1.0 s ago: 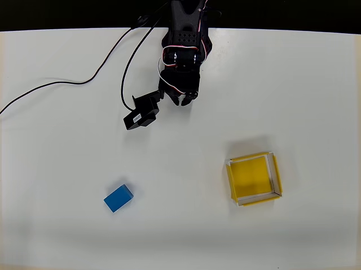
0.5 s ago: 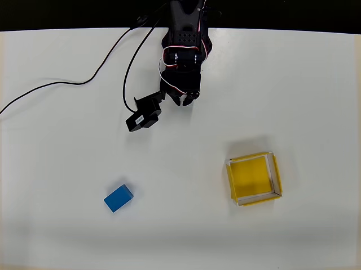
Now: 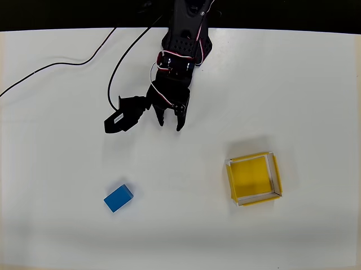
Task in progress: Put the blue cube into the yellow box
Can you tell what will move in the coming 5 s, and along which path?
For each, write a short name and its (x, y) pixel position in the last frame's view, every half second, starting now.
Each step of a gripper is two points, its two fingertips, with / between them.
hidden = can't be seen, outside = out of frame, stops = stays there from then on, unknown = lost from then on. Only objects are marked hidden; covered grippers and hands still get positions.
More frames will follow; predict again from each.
blue cube: (118, 198) (118, 198) (118, 198) (118, 198) (119, 199) (120, 199) (120, 199) (117, 200) (114, 203) (129, 208) (164, 221)
gripper: (162, 127)/(174, 131) (124, 153)/(142, 165) (101, 180)/(125, 198) (99, 193)/(123, 210) (109, 200)/(134, 215) (106, 197)/(130, 213) (106, 194)/(129, 210) (106, 197)/(126, 211) (109, 199)/(122, 207) (109, 199)/(122, 206) (135, 222)/(150, 227)

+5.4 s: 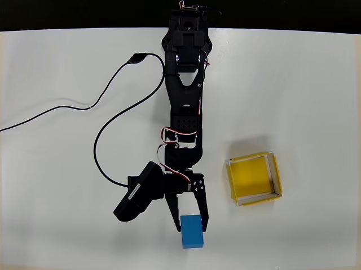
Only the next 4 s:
blue cube: (192, 231) (251, 212) (260, 196) (255, 188) (253, 180) (261, 171) (263, 169) stops
gripper: (182, 234)/(200, 234) (243, 219)/(261, 214) (253, 199)/(269, 193) (246, 190)/(262, 186) (245, 182)/(260, 179) (245, 186)/(265, 180) (220, 204)/(225, 203) (189, 159)/(189, 159) (184, 132)/(184, 132)

